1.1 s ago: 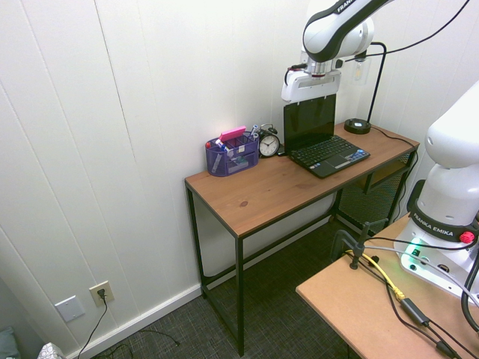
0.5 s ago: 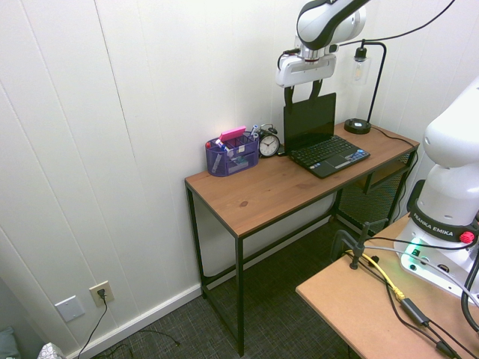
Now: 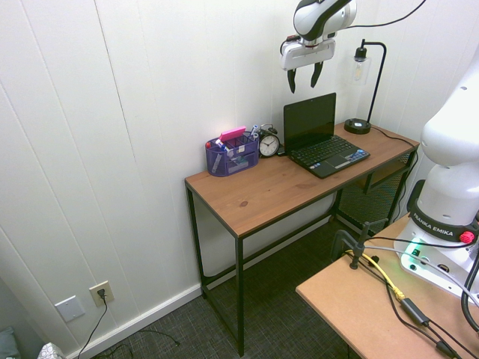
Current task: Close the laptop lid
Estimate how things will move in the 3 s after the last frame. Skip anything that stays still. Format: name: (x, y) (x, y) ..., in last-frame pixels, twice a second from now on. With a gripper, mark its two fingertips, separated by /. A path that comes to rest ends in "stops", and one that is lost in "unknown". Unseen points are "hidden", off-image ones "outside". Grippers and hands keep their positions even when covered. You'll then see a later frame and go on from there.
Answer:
black laptop: (320, 138) (320, 138) (320, 138) (320, 138) (320, 138) (322, 142) (327, 150)
robot gripper: (293, 93)/(312, 87) (293, 92)/(311, 87) (293, 94)/(310, 91) (296, 99)/(309, 95) (302, 104)/(308, 102) (315, 114)/(317, 113) (332, 127)/(334, 126)

